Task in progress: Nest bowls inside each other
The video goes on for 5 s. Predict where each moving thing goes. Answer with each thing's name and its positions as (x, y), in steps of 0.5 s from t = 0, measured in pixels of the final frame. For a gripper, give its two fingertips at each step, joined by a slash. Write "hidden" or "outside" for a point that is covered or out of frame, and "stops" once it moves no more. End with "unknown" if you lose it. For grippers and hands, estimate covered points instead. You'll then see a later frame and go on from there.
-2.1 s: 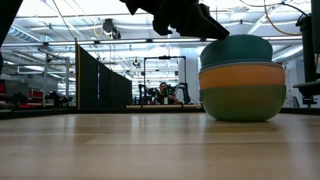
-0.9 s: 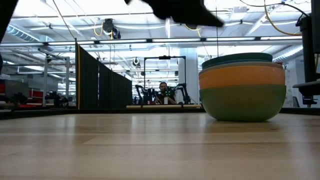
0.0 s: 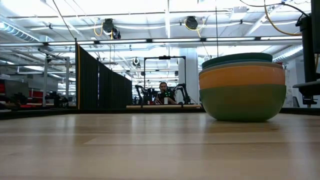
small bright orange bowl: hidden hidden hidden hidden hidden (278, 1) hidden (226, 1) (229, 18) (232, 35) (234, 50)
robot's right gripper: outside outside outside outside outside outside outside outside (242, 26)/(242, 26) (238, 32)/(238, 32) (243, 48)/(243, 48)

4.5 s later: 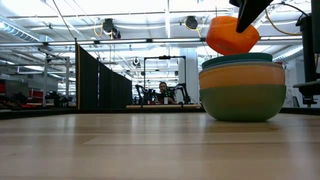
small bright orange bowl: (232, 35) (234, 50) (236, 60) (238, 66) hidden hidden hidden hidden hidden hidden hidden
robot's left gripper: outside outside outside outside outside outside outside (131, 1)/(131, 1) (118, 15)/(118, 15) (115, 28)/(115, 28) (111, 34)/(111, 34)
robot's right gripper: (238, 32)/(238, 32) (243, 48)/(243, 48) (242, 56)/(242, 56) (246, 55)/(243, 55) (251, 41)/(246, 43) (211, 8)/(211, 9) outside (221, 20)/(221, 20) (230, 47)/(230, 47) (233, 60)/(233, 60) (229, 51)/(229, 51)

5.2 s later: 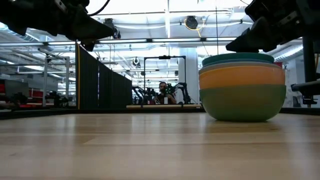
robot's left gripper: (113, 32)/(113, 32) (113, 32)/(113, 32) (113, 32)/(113, 32) (114, 30)/(114, 30) (114, 30)/(114, 30) (110, 27)/(110, 27) (93, 37)/(93, 36) (90, 39)/(90, 39) (89, 43)/(89, 43) (85, 36)/(85, 36) (78, 36)/(78, 36)
robot's right gripper: (226, 47)/(226, 47) (229, 49)/(229, 49) (235, 44)/(235, 44) (236, 44)/(236, 44) (241, 47)/(241, 47) (247, 46)/(247, 46) (250, 45)/(250, 45) (251, 43)/(251, 43) (253, 39)/(253, 39) stops

